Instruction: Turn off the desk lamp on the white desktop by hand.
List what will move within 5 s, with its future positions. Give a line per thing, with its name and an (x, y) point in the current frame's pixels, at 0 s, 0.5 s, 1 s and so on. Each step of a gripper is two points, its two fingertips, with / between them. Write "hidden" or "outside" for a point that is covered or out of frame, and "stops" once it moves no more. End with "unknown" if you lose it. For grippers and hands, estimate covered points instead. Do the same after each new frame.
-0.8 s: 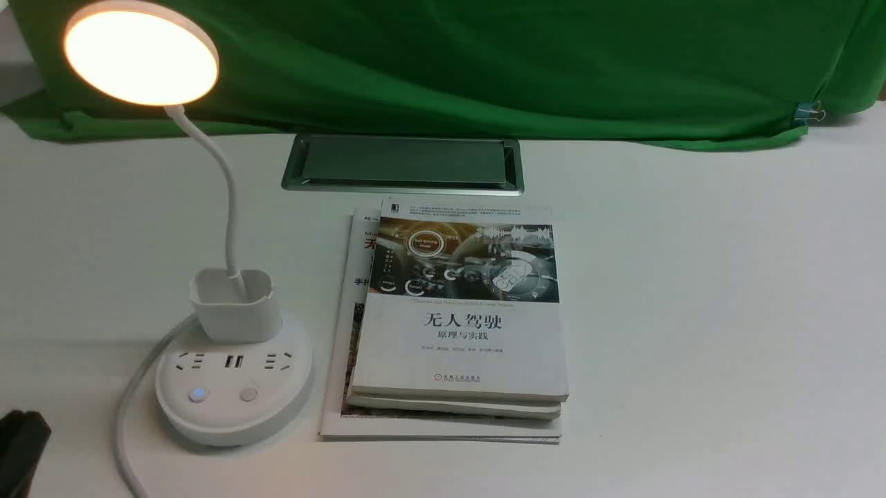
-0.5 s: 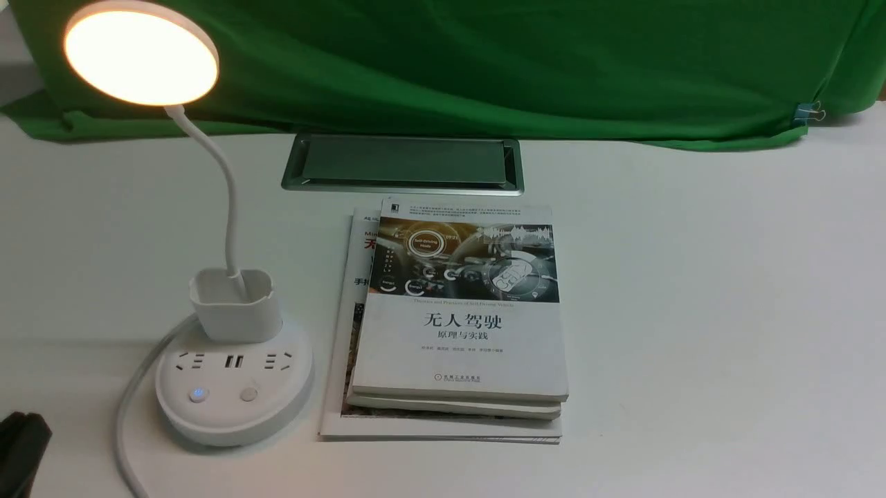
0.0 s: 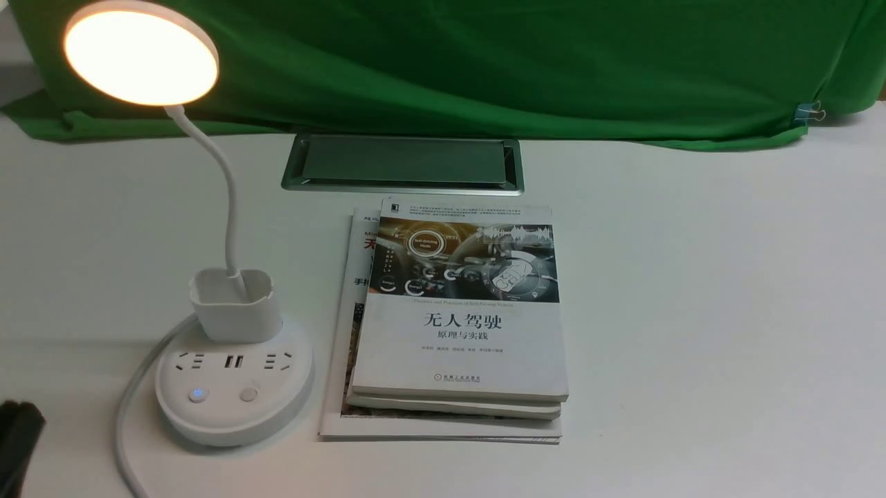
robot's left gripper: (30, 415)/(33, 415) outside outside (131, 378)/(133, 378) (217, 376)/(219, 377) (252, 366)/(255, 367) (265, 391)/(266, 392) (253, 351)/(254, 351) (277, 395)/(279, 396) (257, 352)/(258, 352) (257, 398)/(258, 398)

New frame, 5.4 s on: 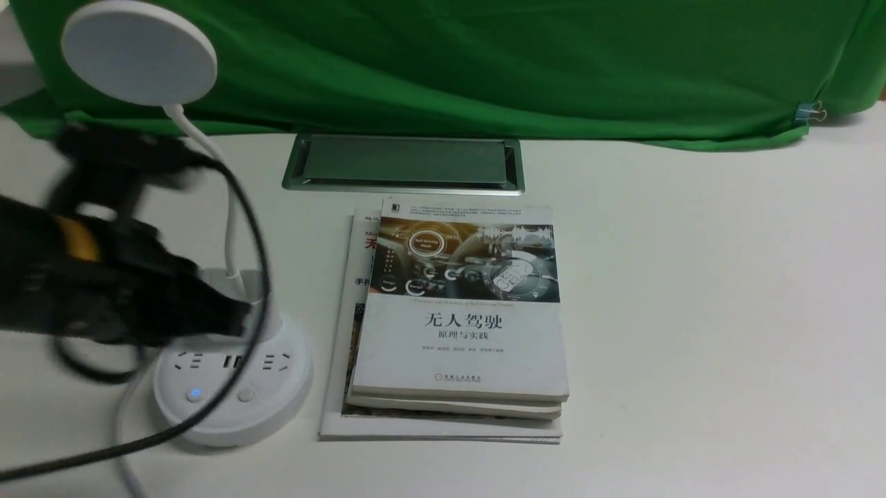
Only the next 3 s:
robot's left gripper: (207, 309)/(208, 309) (31, 306)/(34, 307) (52, 378)/(55, 379) (71, 434)/(75, 435) (43, 443)/(50, 444) (34, 442)/(43, 442) (33, 441)/(44, 442)

